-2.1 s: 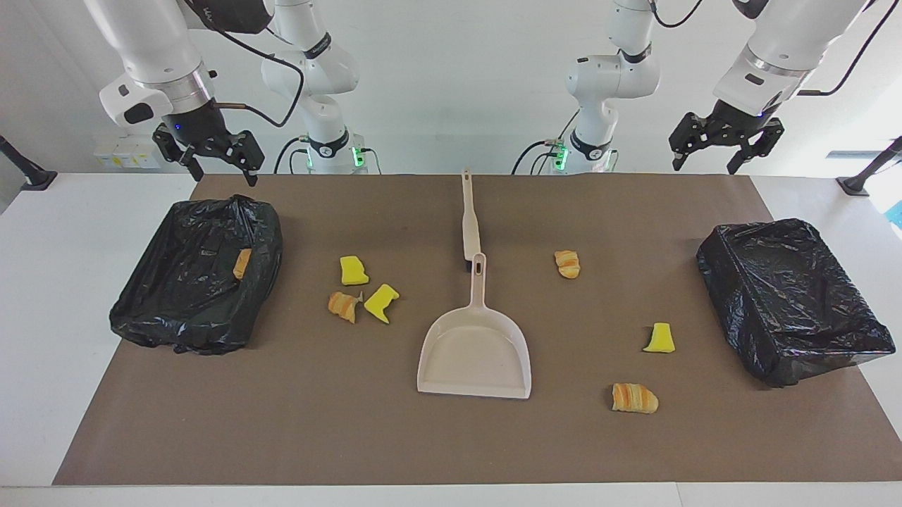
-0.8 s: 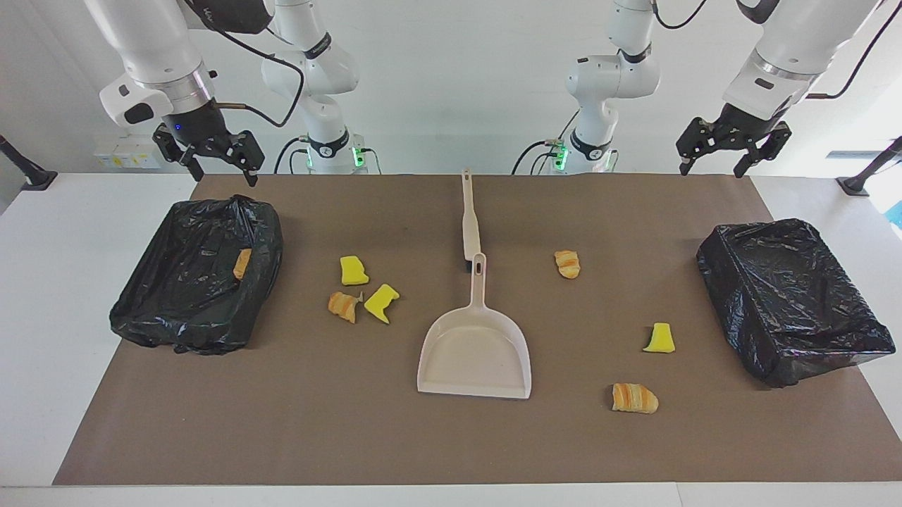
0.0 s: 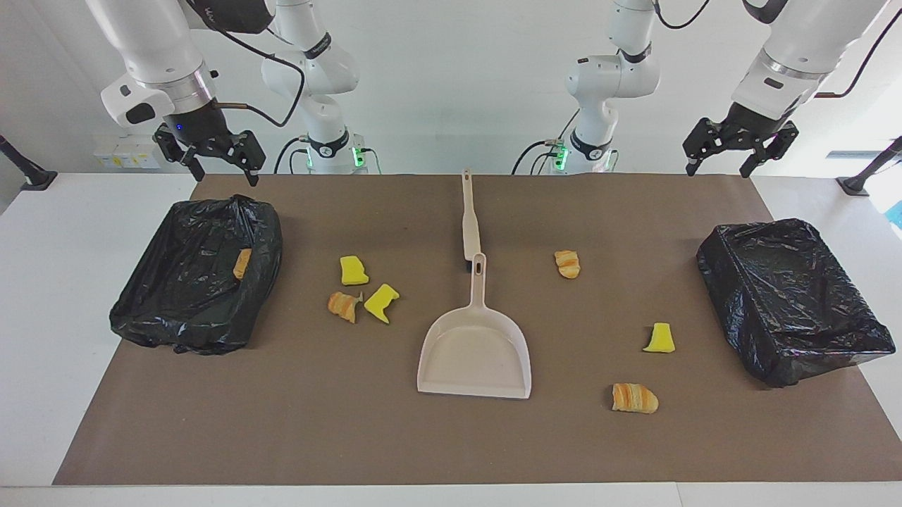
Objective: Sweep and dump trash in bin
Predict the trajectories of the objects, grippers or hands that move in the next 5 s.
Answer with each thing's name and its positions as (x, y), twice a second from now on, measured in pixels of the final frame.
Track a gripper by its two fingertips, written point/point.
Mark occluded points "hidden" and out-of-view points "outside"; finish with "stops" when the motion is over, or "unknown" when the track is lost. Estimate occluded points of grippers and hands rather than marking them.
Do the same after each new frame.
beige dustpan: (475, 346) (475, 346) (475, 346) (475, 346) (475, 346) (475, 346) (472, 346) (457, 345) (444, 340) (423, 311) (414, 290)
robot's left gripper: (693, 172)/(743, 172) (691, 171)/(741, 173) (689, 174)/(738, 175) (622, 201)/(667, 207) (575, 194)/(616, 203) (529, 183)/(567, 190) (487, 177)/(522, 182) (461, 183)/(494, 188) (447, 190)/(480, 197) (447, 192)/(478, 197) (452, 194)/(467, 197)
robot's right gripper: (216, 179)/(266, 182) (257, 202)/(308, 203) (351, 269)/(396, 277) (425, 288)/(465, 299) (443, 282)/(482, 294) (452, 279)/(490, 285) (463, 284)/(479, 286) (456, 283)/(470, 284) (418, 275)/(433, 271) (371, 263)/(383, 254) (351, 259)/(359, 247)

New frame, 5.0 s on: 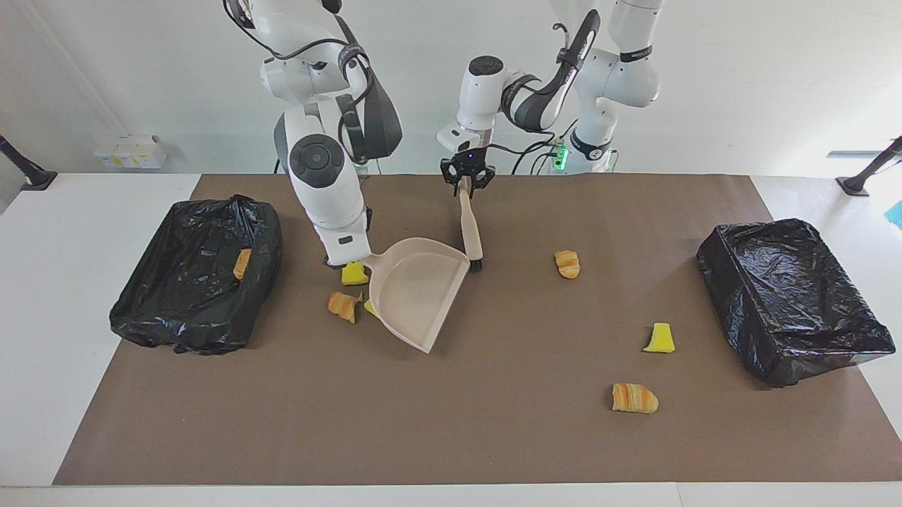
beige dustpan: (413, 289) (408, 290) (418, 290) (449, 290) (452, 290) stops
beige hand brush: (471, 228) (475, 233) (518, 250) (594, 286) (663, 327) (668, 369) (627, 352) (543, 298) (508, 273) (561, 271) (646, 280)
long striped bread piece: (634, 399) (634, 399) (634, 399) (634, 399) (634, 399) (634, 399) (602, 372) (531, 321) (505, 308) (509, 303) (517, 304)
robot's left gripper: (453, 195)/(466, 197) (467, 203)/(477, 204) (508, 212)/(519, 211) (580, 240)/(591, 240) (656, 278)/(669, 280) (673, 332)/(686, 336) (621, 296)/(632, 301) (554, 261)/(564, 265) (505, 236)/(515, 240) (539, 225)/(551, 225) (633, 245)/(642, 242)
robot's right gripper: (351, 260)/(358, 248) (346, 274)/(351, 262) (357, 276)/(362, 263) (395, 276)/(398, 264) (397, 276)/(400, 265) (397, 276)/(400, 265) (397, 276)/(402, 265) (398, 276)/(402, 265) (398, 276)/(402, 265) (398, 276)/(402, 265) (404, 272)/(409, 261)

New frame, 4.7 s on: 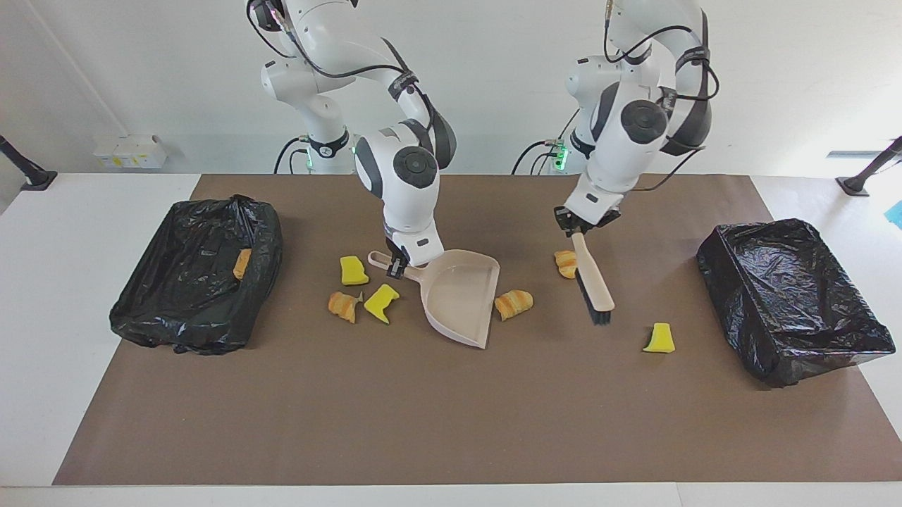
beige hand brush: (591, 276) (673, 283) (678, 283) (569, 278) (618, 292) (656, 312) (565, 296) (504, 269) (506, 257) (560, 233) (570, 236)
long striped bread piece: (513, 303) (520, 304) (520, 304) (520, 304) (520, 304) (520, 304) (520, 303) (468, 285) (457, 282) stops
yellow sponge wedge: (660, 338) (660, 338) (659, 338) (636, 338) (634, 338) (634, 338) (541, 322) (480, 307) (469, 304) stops
robot's left gripper: (568, 234)/(579, 233) (645, 245)/(655, 243) (615, 245)/(625, 244) (549, 241)/(558, 241) (601, 255)/(611, 253) (616, 276)/(625, 274) (548, 261)/(559, 262) (487, 232)/(497, 232) (504, 216)/(513, 212) (541, 202)/(548, 196) (539, 208)/(547, 204)

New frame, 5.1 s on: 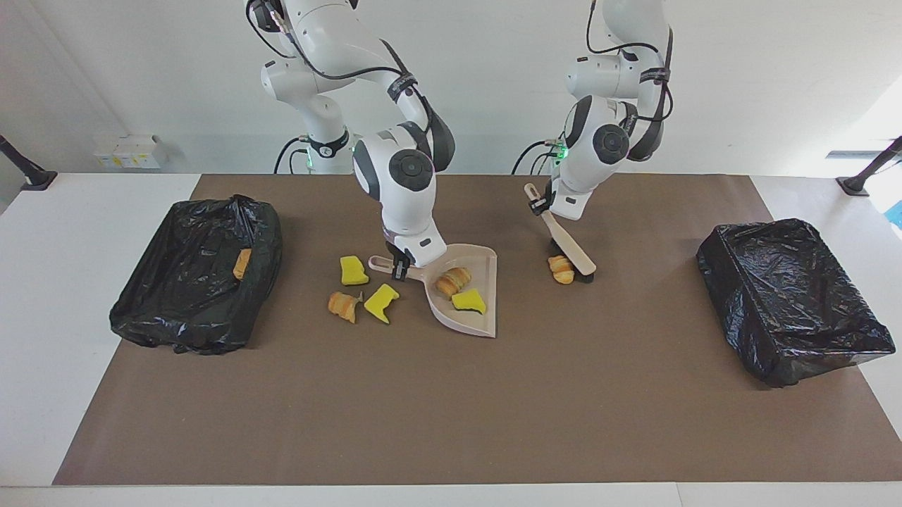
beige dustpan: (455, 287) (455, 287) (455, 287) (455, 287) (436, 288) (391, 276) (357, 265) (164, 232) (156, 216) (151, 217) (160, 227)
beige hand brush: (567, 241) (516, 255) (495, 257) (527, 260) (534, 230) (504, 205) (493, 200) (484, 199) stops
long striped bread piece: (452, 280) (452, 280) (452, 280) (451, 280) (432, 281) (390, 267) (354, 255) (168, 220) (167, 211) (184, 228) (223, 258)
yellow sponge wedge: (469, 300) (469, 300) (462, 302) (457, 303) (435, 305) (387, 293) (348, 282) (146, 245) (159, 236) (185, 252) (228, 284)
small rounded bread piece: (561, 269) (513, 294) (490, 297) (476, 296) (458, 298) (415, 287) (379, 278) (187, 245) (195, 233) (237, 237) (237, 238)
robot's left gripper: (534, 214)/(542, 210) (487, 224)/(496, 223) (463, 224)/(472, 223) (515, 226)/(524, 224) (512, 197)/(522, 195) (483, 170)/(492, 169) (467, 167)/(475, 167) (465, 171)/(481, 169) (505, 198)/(537, 194) (567, 238)/(602, 230) (653, 225)/(692, 222)
robot's right gripper: (400, 277)/(403, 266) (400, 277)/(403, 266) (400, 277)/(403, 266) (400, 277)/(403, 266) (379, 275)/(383, 264) (329, 256)/(335, 243) (234, 226)/(242, 213) (82, 195)/(95, 183) (75, 195)/(81, 182) (72, 204)/(74, 189) (84, 210)/(89, 196)

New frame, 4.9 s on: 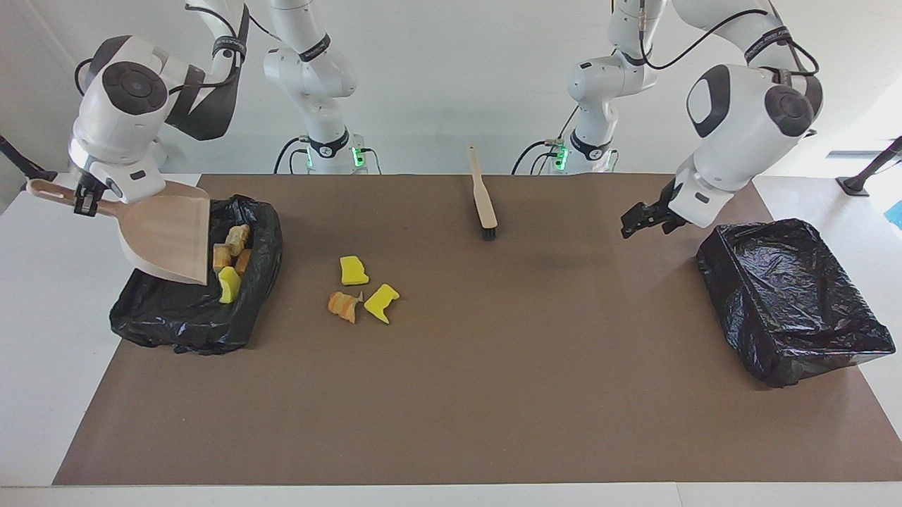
beige dustpan: (158, 228) (169, 223) (233, 235) (354, 282) (441, 329) (475, 350) (484, 355) stops
robot's left gripper: (639, 231)/(677, 227) (660, 219)/(702, 216) (662, 221)/(705, 220) (664, 196)/(711, 199) (671, 162)/(721, 167) (671, 163)/(720, 168) (664, 164)/(712, 169) (665, 164)/(712, 169) (662, 181)/(710, 186) (636, 217)/(683, 223) (570, 266)/(614, 271)
robot's right gripper: (82, 210)/(86, 196) (70, 202)/(76, 188) (152, 203)/(158, 189) (285, 241)/(295, 230) (393, 274)/(406, 266) (455, 294)/(468, 291) (466, 291)/(480, 290) (470, 293)/(486, 291) (450, 282)/(490, 278) (418, 218)/(460, 216) (442, 167)/(477, 161)

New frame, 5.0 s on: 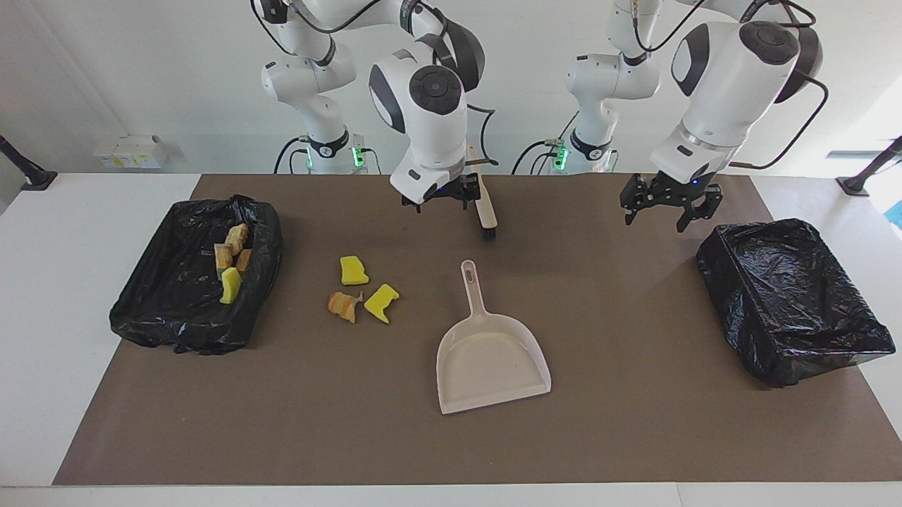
beige dustpan: (490, 356) (490, 356) (490, 356) (489, 356) (489, 358) (546, 381) (575, 383) (550, 345) (507, 291) (489, 276) (483, 280)
beige hand brush: (483, 199) (483, 199) hidden hidden hidden (414, 214) (379, 230) (318, 252) (315, 267) (320, 274) (364, 283)
notched yellow sponge piece: (381, 301) (381, 301) (381, 301) (381, 301) (381, 301) (381, 301) (381, 301) (381, 301) (381, 301) (381, 301) (414, 295)
torn croissant piece: (344, 306) (344, 306) (344, 306) (344, 306) (344, 306) (344, 306) (344, 306) (344, 306) (344, 306) (345, 306) (390, 310)
robot's left gripper: (562, 271)/(606, 275) (495, 285)/(535, 289) (452, 286)/(490, 286) (459, 290)/(481, 288) (479, 293)/(492, 293) (546, 306)/(561, 308) (596, 298)/(611, 304) (599, 283)/(608, 294) (566, 258)/(570, 269) (544, 251)/(547, 262) (536, 250)/(541, 260)
robot's right gripper: (442, 163)/(477, 156) (453, 158)/(485, 152) (459, 170)/(487, 165) (469, 171)/(477, 170) (462, 177)/(471, 176) (425, 174)/(435, 175) (352, 201)/(363, 201) (295, 217)/(306, 217) (303, 227)/(313, 226) (321, 239)/(332, 237) (371, 248)/(380, 246)

